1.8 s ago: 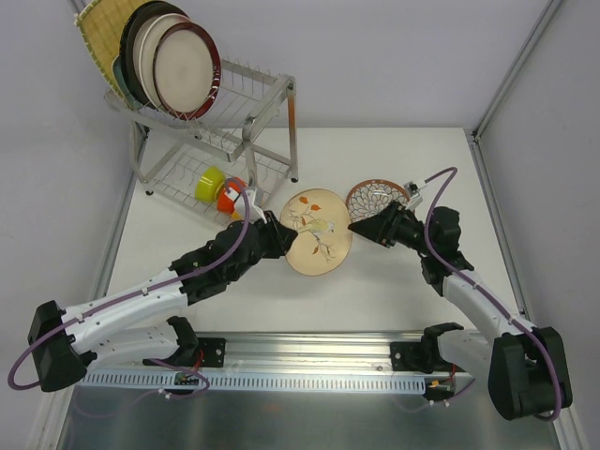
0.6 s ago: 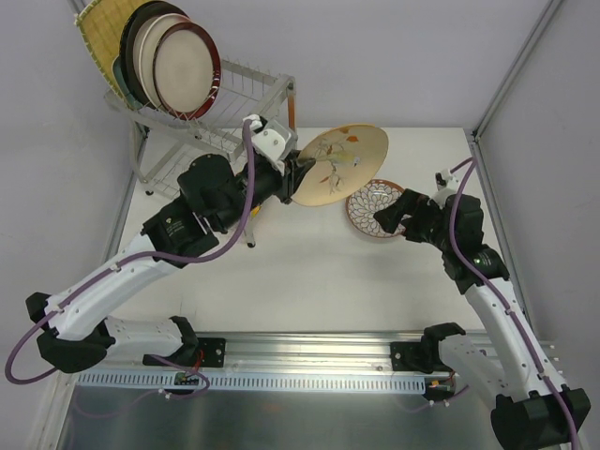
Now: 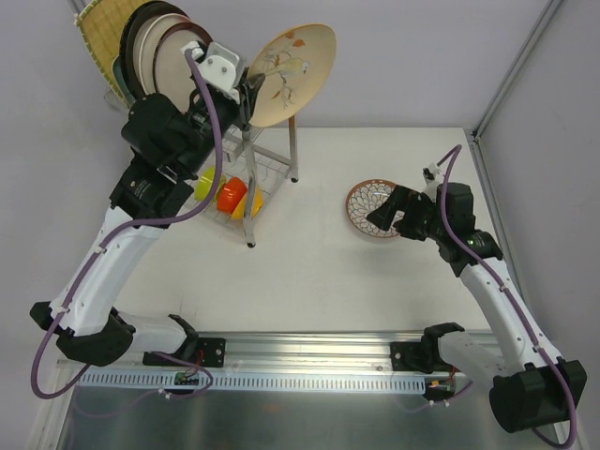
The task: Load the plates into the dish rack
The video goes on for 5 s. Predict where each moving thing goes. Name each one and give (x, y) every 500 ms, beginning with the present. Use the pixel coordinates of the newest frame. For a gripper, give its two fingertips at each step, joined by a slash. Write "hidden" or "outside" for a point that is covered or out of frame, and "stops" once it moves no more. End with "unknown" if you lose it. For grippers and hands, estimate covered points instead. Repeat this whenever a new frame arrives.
cream plate with bird and leaf design: (292, 76) (242, 50) (217, 47) (206, 49) (204, 58) (209, 71) (212, 74) (215, 77) (215, 77) (213, 78) (211, 79)
robot's left gripper: (257, 68)/(263, 72) (206, 37)/(213, 40) (186, 41)/(193, 43) (177, 37)/(183, 39) (177, 43)/(184, 45) (186, 47)/(192, 49) (190, 49)/(196, 52) (196, 52)/(201, 55) (196, 54)/(201, 57) (188, 55)/(196, 60) (171, 44)/(205, 62)
robot's right gripper: (369, 217)/(394, 224) (365, 220)/(389, 227) (364, 225)/(389, 232) (365, 226)/(389, 233) (364, 227)/(389, 234) stops

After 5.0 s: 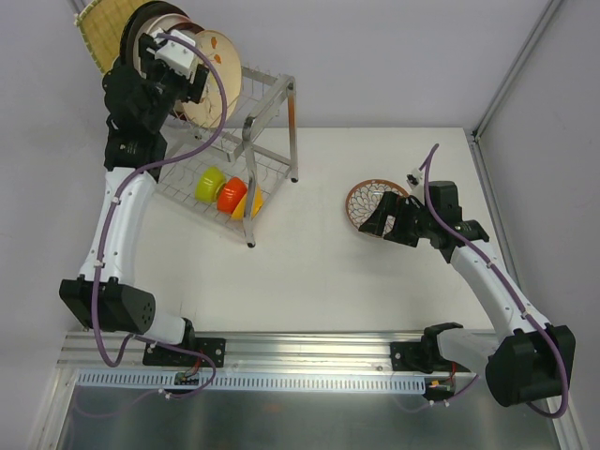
brown-rimmed plate with petal pattern: (380, 208) (380, 208) (380, 208) (380, 208) (380, 208) (379, 208) (375, 205) (369, 207) (344, 217) (320, 229) (315, 235)
robot's left gripper: (173, 45)/(204, 62) (154, 55)/(203, 76) (161, 162)/(201, 167) (180, 225)/(211, 221) (180, 229)/(210, 223) (180, 229)/(210, 223) (197, 231)/(224, 228) (222, 239)/(244, 234) (246, 249)/(270, 246) (259, 247)/(287, 244) (270, 244)/(290, 240)
robot's right gripper: (361, 228)/(385, 236) (363, 225)/(387, 233) (387, 214)/(414, 227) (404, 216)/(428, 236) (398, 220)/(413, 238) (391, 213)/(402, 230) (390, 218)/(392, 222) (388, 222)/(388, 223) (362, 226)/(363, 226) (343, 233)/(344, 234) (336, 239)/(337, 239)

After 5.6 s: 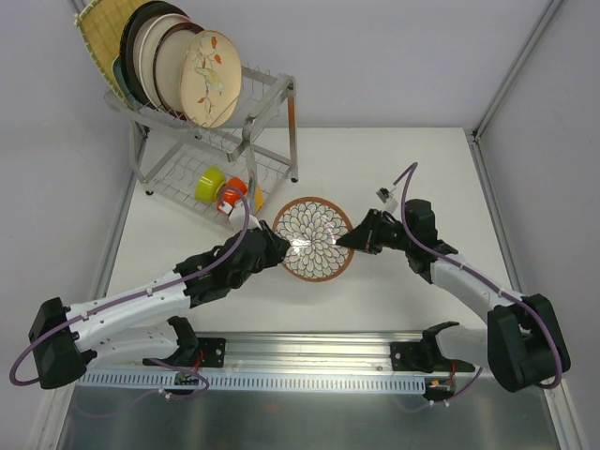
brown-rimmed plate with petal pattern: (313, 239) (311, 244) (302, 254) (320, 214) (334, 169) (300, 77) (249, 53) (231, 66) (231, 82) (234, 86) (234, 86)
robot's left gripper: (285, 243)/(288, 243) (282, 242)/(285, 242) (276, 242)/(279, 243) (292, 206)/(295, 208) (314, 147)/(316, 150) (265, 57)/(269, 59) (206, 36)/(210, 38) (198, 41)/(202, 42) (208, 58)/(211, 59) stops
robot's right gripper: (337, 241)/(337, 241) (337, 245)/(339, 246) (336, 247)/(350, 250) (366, 223)/(386, 229) (378, 216)/(401, 217) (378, 221)/(402, 220) (376, 222)/(400, 222) stops

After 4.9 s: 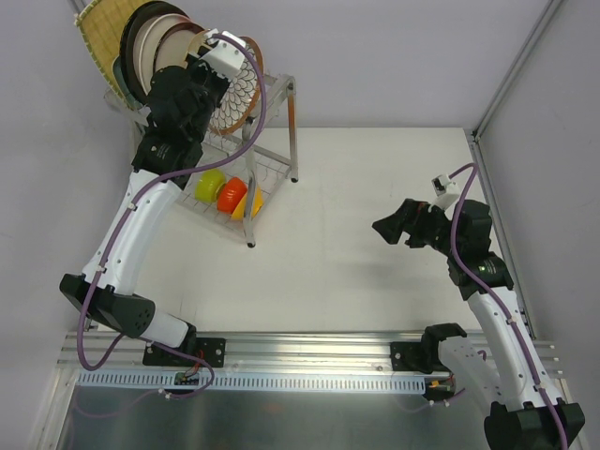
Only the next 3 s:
robot's left gripper: (209, 58)/(213, 59) (209, 62)/(213, 64) (206, 56)/(220, 63) (187, 48)/(222, 64) (164, 59)/(217, 77) (123, 154)/(175, 160) (118, 245)/(160, 244)
robot's right gripper: (375, 223)/(399, 224) (375, 223)/(399, 224) (374, 223)/(399, 224) (375, 223)/(399, 224) (377, 223)/(403, 223) (398, 220)/(429, 219) (432, 238)/(470, 239)

